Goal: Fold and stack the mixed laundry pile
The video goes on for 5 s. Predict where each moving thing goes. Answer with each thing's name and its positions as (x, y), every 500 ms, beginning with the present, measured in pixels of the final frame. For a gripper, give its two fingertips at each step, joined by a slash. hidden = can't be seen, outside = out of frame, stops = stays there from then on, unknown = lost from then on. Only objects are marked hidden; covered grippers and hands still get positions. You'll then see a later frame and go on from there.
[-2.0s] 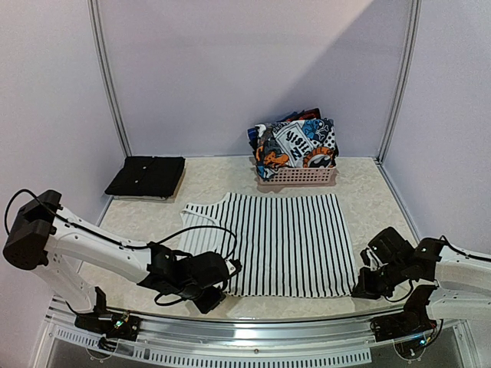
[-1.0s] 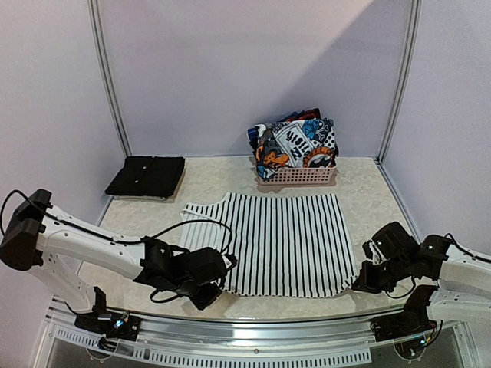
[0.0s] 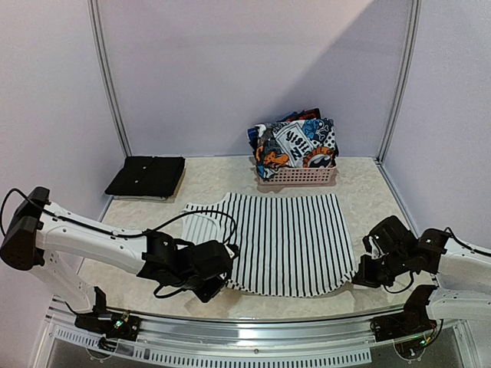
robot's left gripper: (215, 282)/(215, 282) (209, 272)/(209, 272) (210, 255)/(210, 255) (214, 247)/(214, 247) (210, 244)/(210, 244) (210, 244)/(210, 244) (211, 245)/(211, 245) (212, 243)/(212, 243) (203, 236)/(213, 242) (212, 244)/(219, 249) (215, 254)/(221, 258)
robot's right gripper: (353, 281)/(353, 281) (354, 269)/(354, 269) (353, 260)/(353, 260) (353, 257)/(353, 257) (352, 253)/(353, 253) (351, 253)/(352, 253) (350, 254)/(351, 254) (345, 253)/(355, 253) (337, 237)/(354, 240) (317, 247)/(326, 248) (318, 265)/(324, 265)

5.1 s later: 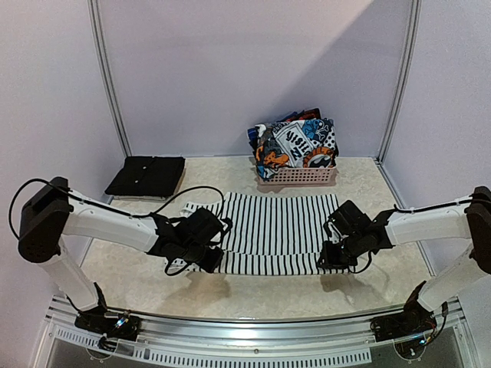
black and white striped tank top: (267, 237) (267, 241) (265, 250) stops
robot's left gripper: (215, 255)/(221, 259) (217, 268)/(223, 272) (212, 257)/(221, 263) (207, 197)/(219, 202) (204, 188)/(214, 192) (209, 197)/(217, 198) (214, 205)/(222, 206) (220, 204)/(226, 204) (223, 205)/(228, 205) (226, 207)/(226, 207) (228, 204)/(228, 204)
robot's right gripper: (318, 265)/(324, 265) (318, 271)/(323, 271) (325, 267)/(334, 267) (307, 235)/(318, 234) (300, 230)/(317, 229) (302, 235)/(319, 234) (302, 238)/(318, 237) (301, 241)/(316, 240) (299, 244)/(314, 243) (302, 243)/(316, 242) (311, 236)/(326, 236)

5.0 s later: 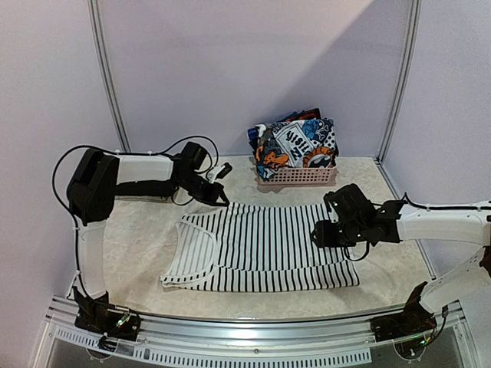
robot's left gripper: (228, 204)/(228, 204) (227, 214)/(227, 214) (225, 235)/(225, 235) (226, 240)/(226, 240) (227, 242)/(227, 243) (227, 245)/(228, 245) (232, 226)/(233, 226) (227, 214)/(227, 214) (223, 224)/(223, 224) (223, 232)/(223, 233) (221, 234)/(222, 234)
robot's right gripper: (312, 236)/(327, 236) (320, 233)/(336, 235) (323, 223)/(346, 229) (312, 203)/(332, 206) (316, 205)/(329, 206) (320, 203)/(322, 203) (324, 199)/(325, 199) (337, 196)/(337, 196) (341, 207)/(342, 208) (343, 220)/(344, 220) (343, 227)/(344, 227)

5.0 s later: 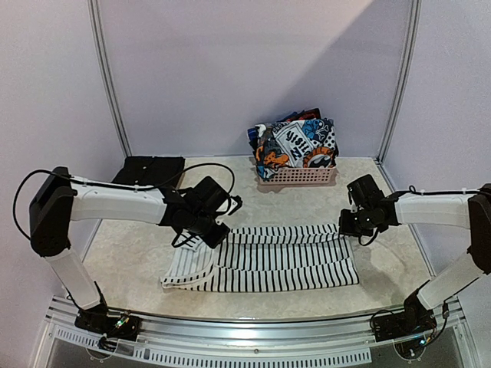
robot's left gripper: (221, 234)/(222, 234) (217, 242)/(224, 249) (218, 234)/(225, 240) (188, 238)/(198, 242) (184, 249)/(195, 251) (189, 247)/(197, 248) (185, 241)/(185, 241) (164, 240)/(170, 240) (176, 238)/(191, 240) (235, 270)/(244, 276) (239, 274)/(247, 279)
robot's right gripper: (343, 228)/(344, 228) (343, 234)/(351, 235) (334, 224)/(342, 226) (312, 230)/(320, 231) (308, 236)/(316, 236) (308, 236)/(315, 237) (307, 236)/(314, 236) (307, 234)/(313, 235) (308, 235)/(315, 235) (312, 236)/(319, 236) (313, 237)/(319, 237)

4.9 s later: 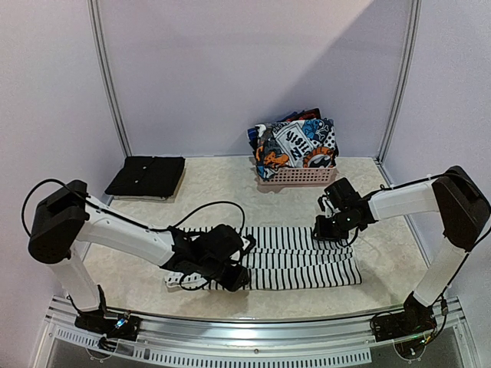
black and white striped tank top: (264, 258) (261, 249) (257, 241) (249, 239) (241, 238) (240, 238) (241, 238) (245, 242) (249, 246) stops
robot's left gripper: (240, 277)/(248, 282) (225, 250)/(232, 254) (212, 229)/(220, 231) (192, 218)/(199, 220) (190, 212)/(200, 215) (182, 223)/(191, 225) (186, 231)/(195, 233) (185, 222)/(193, 224) (194, 239)/(210, 248) (213, 282)/(230, 296) (223, 312)/(237, 328)
robot's right gripper: (313, 236)/(320, 237) (315, 241)/(321, 241) (303, 259)/(309, 259) (282, 272)/(289, 272) (276, 247)/(285, 246) (234, 206)/(241, 205) (238, 214)/(244, 215) (258, 219)/(264, 222) (250, 228)/(259, 230) (270, 235)/(287, 235) (291, 258)/(311, 256)

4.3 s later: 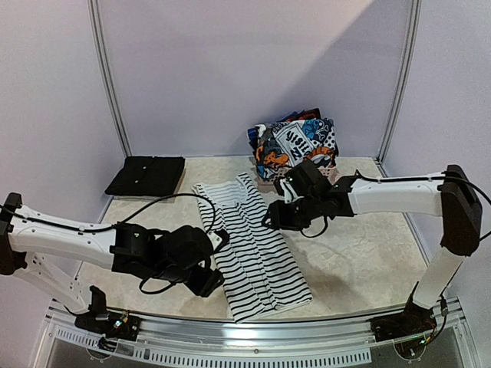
black and white striped tank top: (249, 246) (249, 246) (249, 246) (249, 246) (249, 246) (249, 246) (249, 246) (249, 248) (247, 247) (244, 242) (241, 237)
robot's left gripper: (207, 268)/(223, 282) (218, 306)/(234, 322) (230, 314)/(242, 328) (236, 316)/(237, 318) (237, 316)/(237, 317) (237, 316)/(237, 317) (237, 316)/(237, 317) (235, 319)/(236, 319) (238, 319)/(238, 319) (233, 302)/(233, 303) (225, 275)/(225, 276)
robot's right gripper: (262, 224)/(275, 225) (284, 250)/(304, 249) (297, 266)/(317, 264) (296, 270)/(316, 267) (298, 295)/(316, 290) (301, 299)/(310, 297) (304, 301)/(306, 301) (307, 300)/(307, 300) (310, 292)/(310, 291) (303, 266)/(304, 266) (291, 246)/(292, 245)

